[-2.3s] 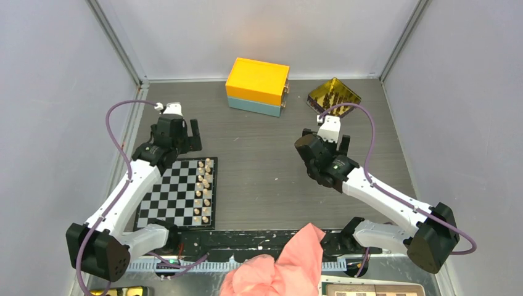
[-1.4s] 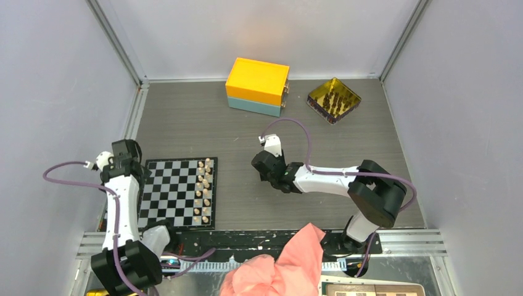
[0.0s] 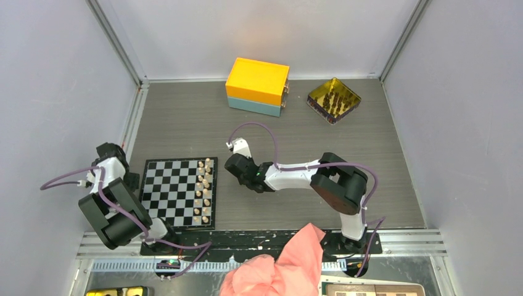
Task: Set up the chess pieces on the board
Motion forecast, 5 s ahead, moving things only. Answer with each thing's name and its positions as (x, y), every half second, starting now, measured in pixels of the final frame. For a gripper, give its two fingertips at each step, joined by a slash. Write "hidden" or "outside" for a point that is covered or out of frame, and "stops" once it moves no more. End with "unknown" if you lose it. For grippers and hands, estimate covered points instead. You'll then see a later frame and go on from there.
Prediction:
black and white chessboard: (177, 193) (179, 193) (184, 193) (196, 192) (214, 189) (231, 186) (241, 183) (248, 180) (253, 178) stops
robot's left gripper: (133, 201)/(135, 190) (134, 202)/(137, 194) (141, 203)/(143, 196) (153, 195)/(155, 188) (169, 187)/(173, 182) (184, 186)/(189, 181) (193, 183)/(197, 179) (199, 177)/(204, 173) (203, 170)/(209, 165) (188, 170)/(206, 154) (189, 176)/(209, 162)
robot's right gripper: (243, 172)/(243, 172) (237, 172)/(237, 172) (228, 176)/(228, 176) (236, 180)/(236, 180) (253, 176)/(253, 176) (268, 164)/(268, 164) (274, 157)/(274, 157) (277, 148)/(277, 148) (282, 139)/(282, 139) (301, 125)/(310, 128) (285, 184)/(297, 183)

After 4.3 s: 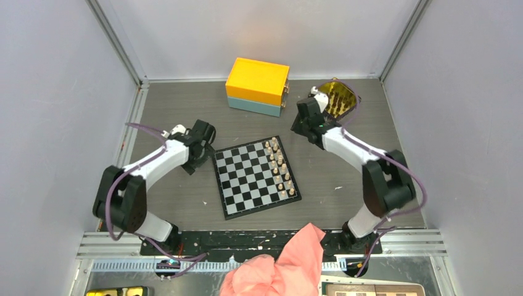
black and white chessboard: (255, 177) (255, 177) (255, 177) (255, 176) (254, 173) (252, 166) (249, 159) (248, 157) stops
robot's left gripper: (194, 169)/(207, 156) (188, 177)/(207, 161) (189, 176)/(209, 163) (190, 178)/(210, 165) (191, 177)/(211, 164) (192, 179)/(212, 166) (196, 177)/(215, 164) (192, 177)/(212, 164) (187, 170)/(208, 156) (192, 158)/(212, 145) (202, 159)/(220, 148)
robot's right gripper: (295, 126)/(299, 127) (291, 164)/(303, 165) (273, 204)/(282, 201) (272, 206)/(278, 205) (279, 202)/(284, 202) (281, 190)/(286, 190) (283, 180)/(288, 181) (279, 174)/(284, 174) (293, 171)/(305, 172) (315, 120)/(332, 124) (315, 108)/(332, 107)

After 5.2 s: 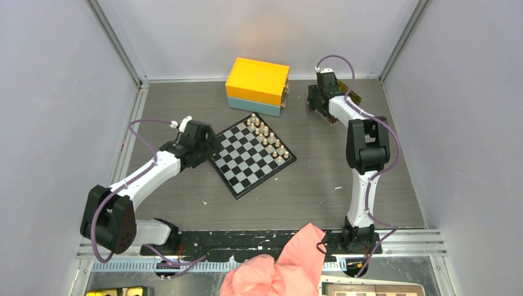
gold tin tray: (334, 101) (341, 106) (332, 119) (323, 134) (322, 139) stops
robot's left gripper: (204, 159)/(221, 148) (204, 158)/(222, 147) (202, 158)/(219, 147) (197, 163)/(215, 152) (196, 165)/(214, 154) (195, 163)/(215, 152) (209, 113)/(231, 103) (217, 118)/(240, 113) stops
robot's right gripper: (315, 107)/(330, 105) (321, 110)/(324, 109) (317, 122)/(317, 122) (299, 142)/(299, 142) (299, 144)/(301, 144) (294, 138)/(309, 137) (298, 101)/(321, 105) (320, 120)/(329, 123) (316, 129)/(324, 131) (316, 131)/(324, 134) (316, 134)/(322, 136)

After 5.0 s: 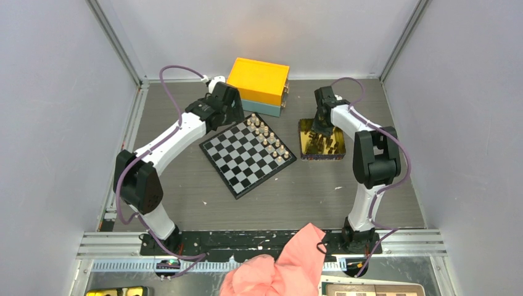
dark chess piece: (317, 135) (317, 135) (318, 135) hidden hidden hidden hidden (226, 168) stops
robot's left gripper: (215, 121)/(238, 116) (214, 122)/(237, 118) (214, 123)/(237, 119) (218, 123)/(242, 118) (202, 121)/(227, 113) (166, 136)/(190, 121) (159, 141)/(183, 125) stops
robot's right gripper: (316, 134)/(322, 136) (318, 136)/(321, 137) (320, 133)/(323, 134) (322, 126)/(325, 127) (295, 127)/(298, 127) (248, 150)/(250, 149) (229, 163)/(232, 161) (230, 167)/(233, 166) (227, 169)/(229, 167) (225, 169)/(227, 168) (222, 169)/(227, 166)

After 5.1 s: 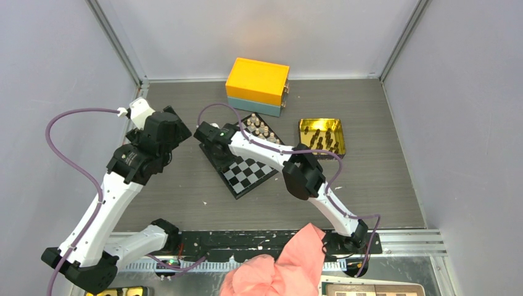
dark chess piece: (320, 141) (320, 141) hidden (320, 141) (320, 141) (320, 141) (320, 141) (320, 141) (320, 140) (316, 139) (297, 134)
robot's left gripper: (157, 142)/(181, 126) (157, 139)/(181, 124) (149, 122)/(170, 103) (157, 124)/(178, 107) (159, 126)/(180, 109) (159, 127)/(180, 110) stops
robot's right gripper: (222, 169)/(227, 166) (222, 167)/(229, 163) (256, 123)/(266, 122) (304, 129)/(314, 130) (314, 133)/(323, 134) (317, 133)/(326, 135) (318, 136)/(326, 138) (319, 139)/(323, 140) (320, 139)/(323, 140) (320, 136)/(323, 137) (313, 128)/(316, 129)

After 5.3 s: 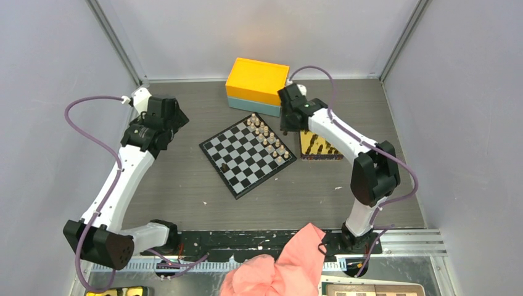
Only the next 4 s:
dark chess piece: (285, 132) (258, 147) (243, 153) (239, 155) (236, 159) stops
robot's left gripper: (157, 134)/(178, 117) (158, 139)/(179, 123) (158, 144)/(179, 127) (159, 144)/(179, 128) (158, 145)/(179, 129) (158, 145)/(179, 129) (158, 145)/(179, 129) (158, 146)/(178, 129) (148, 143)/(167, 123)
robot's right gripper: (285, 129)/(288, 129) (252, 146)/(255, 145) (240, 151)/(243, 150) (235, 153)/(239, 151) (232, 158)/(235, 156) (229, 159)/(239, 155) (227, 161)/(236, 155) (225, 161)/(234, 155) (223, 163)/(230, 158)

